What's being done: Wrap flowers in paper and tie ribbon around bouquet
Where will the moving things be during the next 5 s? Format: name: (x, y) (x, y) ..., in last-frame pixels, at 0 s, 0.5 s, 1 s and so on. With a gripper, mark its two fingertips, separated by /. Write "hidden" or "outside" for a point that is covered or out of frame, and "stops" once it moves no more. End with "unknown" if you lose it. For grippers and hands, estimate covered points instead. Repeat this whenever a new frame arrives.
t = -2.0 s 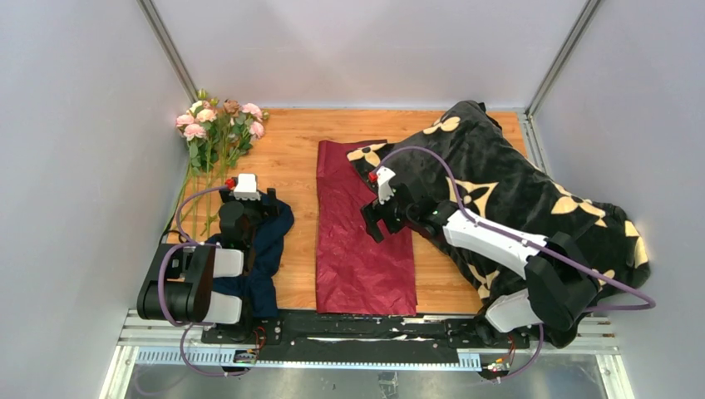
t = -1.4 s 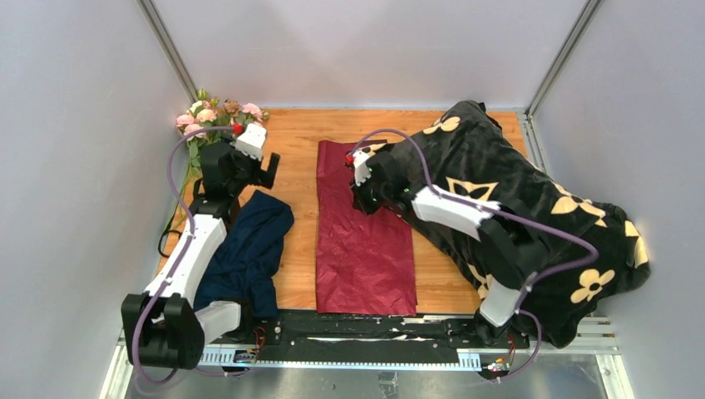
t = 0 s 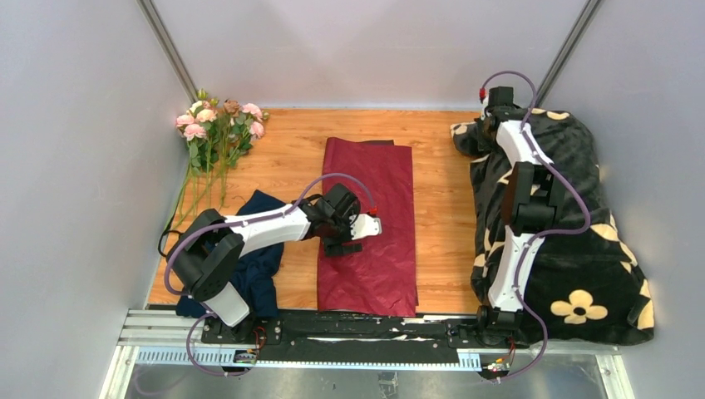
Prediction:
dark red wrapping paper: (368, 227) (370, 227) (370, 227) (367, 227) (363, 225) (358, 223) (351, 219) (341, 212) (340, 208) (339, 203) (338, 199)
robot's left gripper: (339, 225)/(341, 250) (329, 195)/(337, 226) (312, 233)/(317, 265) (312, 233)/(317, 265) (313, 232)/(318, 264) (326, 259)/(319, 293) (327, 260)/(319, 293) (328, 256)/(321, 290) (322, 224)/(323, 261) (320, 228)/(327, 264) (321, 216)/(332, 240)
robot's right gripper: (487, 149)/(487, 149) (406, 172)/(430, 169) (410, 272)/(432, 271) (401, 264)/(413, 263) (397, 256)/(401, 256) (392, 254)/(405, 255) (386, 249)/(392, 249) (372, 239)/(372, 239) (355, 193)/(355, 193) (347, 185)/(347, 185) (344, 187)/(344, 187)

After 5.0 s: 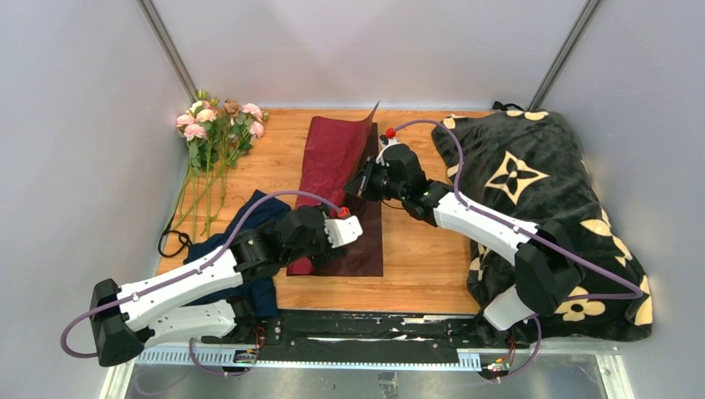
dark red wrapping paper: (338, 198) (336, 208) (327, 204) (336, 201) (350, 207) (358, 215) (360, 217) (360, 217) (366, 210) (371, 205) (371, 203)
robot's left gripper: (321, 216)/(333, 242) (314, 208)/(314, 208) (251, 175)/(251, 175) (235, 188)/(235, 188) (253, 190)/(255, 190) (234, 179)/(262, 186) (252, 173)/(275, 193) (283, 185)/(300, 203) (294, 193)/(309, 212) (296, 182)/(312, 199) (295, 181)/(312, 198)
robot's right gripper: (344, 187)/(344, 187) (344, 185)/(353, 186) (362, 200)/(367, 198) (367, 205)/(367, 205) (396, 210)/(396, 210) (409, 203)/(409, 203) (426, 151)/(426, 151) (426, 141)/(426, 141) (491, 133)/(491, 133) (525, 125)/(525, 125) (540, 104)/(542, 104)

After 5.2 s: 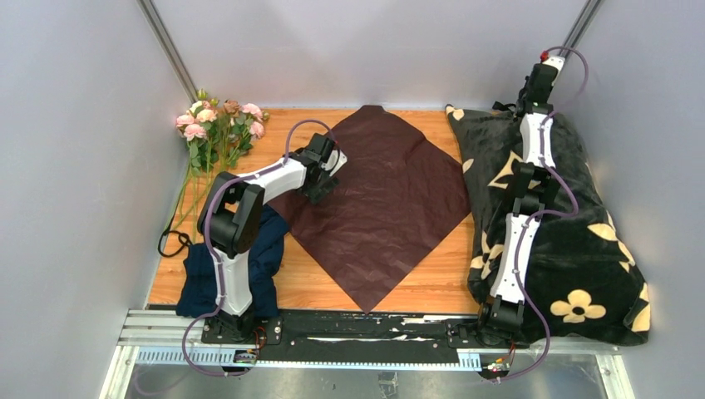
dark red wrapping paper: (370, 203) (368, 203) (368, 203) (365, 205) (330, 228) (295, 251) (289, 254) stops
black flower-patterned blanket: (548, 229) (548, 229) (547, 229) (542, 228) (509, 218) (476, 209) (468, 206) stops
black ribbon: (507, 110) (507, 110) (507, 110) (506, 111) (498, 117) (490, 124) stops
robot's left gripper: (295, 179)/(312, 196) (289, 177)/(307, 194) (298, 166)/(317, 183) (308, 159)/(326, 177) (350, 128)/(368, 146) (348, 135)/(366, 152) (335, 131)/(354, 147) (323, 130)/(343, 147) stops
robot's right gripper: (532, 99)/(534, 100) (535, 90)/(537, 90) (593, 129)/(593, 129) (526, 141)/(526, 141) (435, 120)/(435, 120) (517, 88)/(530, 99) (475, 107)/(485, 121) (500, 97)/(504, 112) (513, 107)/(513, 108) (516, 108)/(516, 108) (516, 120)/(526, 138)

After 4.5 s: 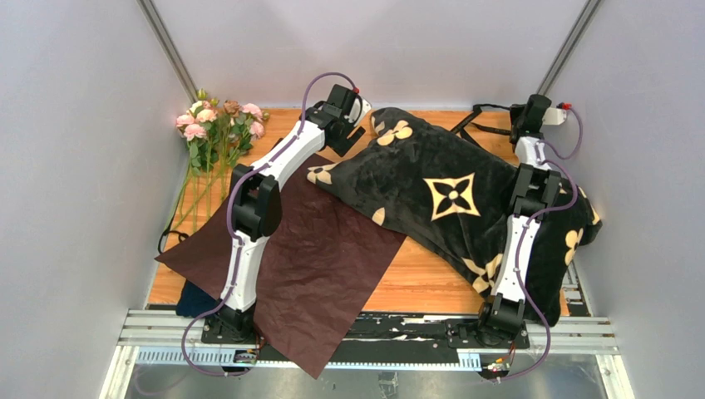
black ribbon: (489, 125) (489, 124) (486, 123) (478, 123) (475, 123) (475, 114) (443, 85) (407, 59) (412, 64) (409, 73) (354, 70)
robot's left gripper: (321, 131)/(340, 148) (321, 134)/(339, 150) (320, 133)/(338, 150) (319, 132)/(337, 150) (316, 134)/(334, 151) (312, 136)/(330, 154) (327, 105)/(347, 124) (384, 47)/(408, 72) (413, 62)/(427, 94) (424, 66)/(430, 87) (384, 4)/(384, 4)
robot's right gripper: (517, 106)/(517, 106) (517, 119)/(527, 137) (510, 113)/(510, 117) (502, 113)/(501, 114) (487, 111)/(487, 111) (484, 101)/(484, 101) (471, 28)/(471, 28) outside outside outside (403, 3)/outside

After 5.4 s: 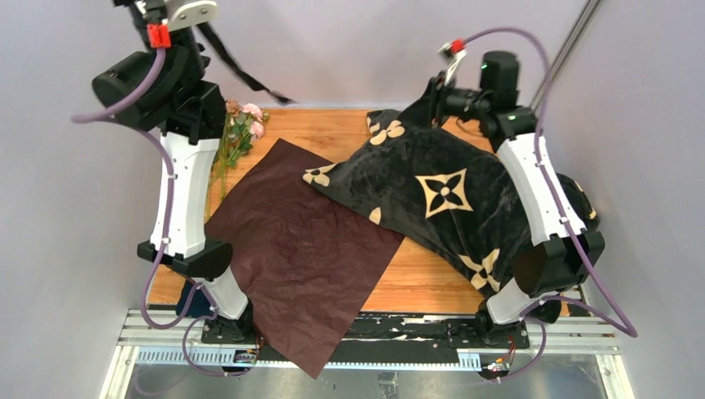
dark red wrapping paper: (286, 252) (286, 252) (299, 242) (315, 229) (322, 227) (358, 216) (354, 209) stops
black flower-patterned blanket: (462, 203) (462, 203) (492, 204) (530, 205) stops
black ribbon: (226, 57) (229, 143) (250, 129) (267, 111) (256, 112) (225, 117) (230, 147) (234, 163) (234, 177) stops
robot's left gripper: outside outside outside outside outside outside (172, 75)/(201, 93) (195, 139)/(226, 157) (221, 103)/(234, 109) (215, 130)/(234, 137) (221, 140)/(230, 144)
robot's right gripper: (397, 116)/(401, 112) (350, 198)/(350, 198) (450, 125)/(450, 125) (440, 123)/(440, 123) (361, 186)/(361, 186) (430, 187)/(430, 187) (423, 184)/(423, 184) (418, 173)/(418, 173) (413, 175)/(413, 175) (406, 183)/(406, 183) (407, 181)/(407, 181)

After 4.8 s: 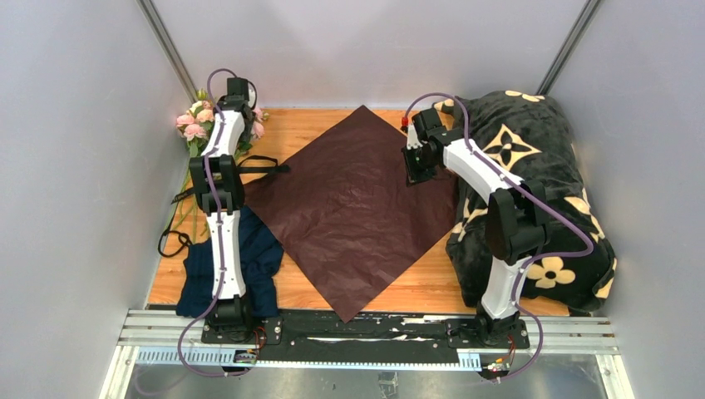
peach rose stem: (221, 152) (220, 149) (188, 95) (174, 59) (254, 56) (297, 86) (327, 121) (356, 156) (361, 172) (365, 185) (365, 185)
robot's left gripper: (218, 133)/(235, 139) (219, 137)/(219, 137) (190, 58)/(190, 58) outside outside (343, 74)/(343, 74) (339, 78)/(345, 80) (229, 104)/(265, 103) (212, 132)/(235, 138) (218, 140)/(235, 150) (230, 136)/(240, 142)
robot's right gripper: (408, 185)/(408, 185) (407, 179)/(407, 179) (407, 174)/(407, 174) (391, 145)/(391, 145) (348, 127)/(359, 118) (324, 116)/(334, 101) (320, 118)/(320, 118) (353, 151)/(353, 151) (361, 162)/(378, 163) (378, 167)/(394, 166) (380, 171)/(396, 169)

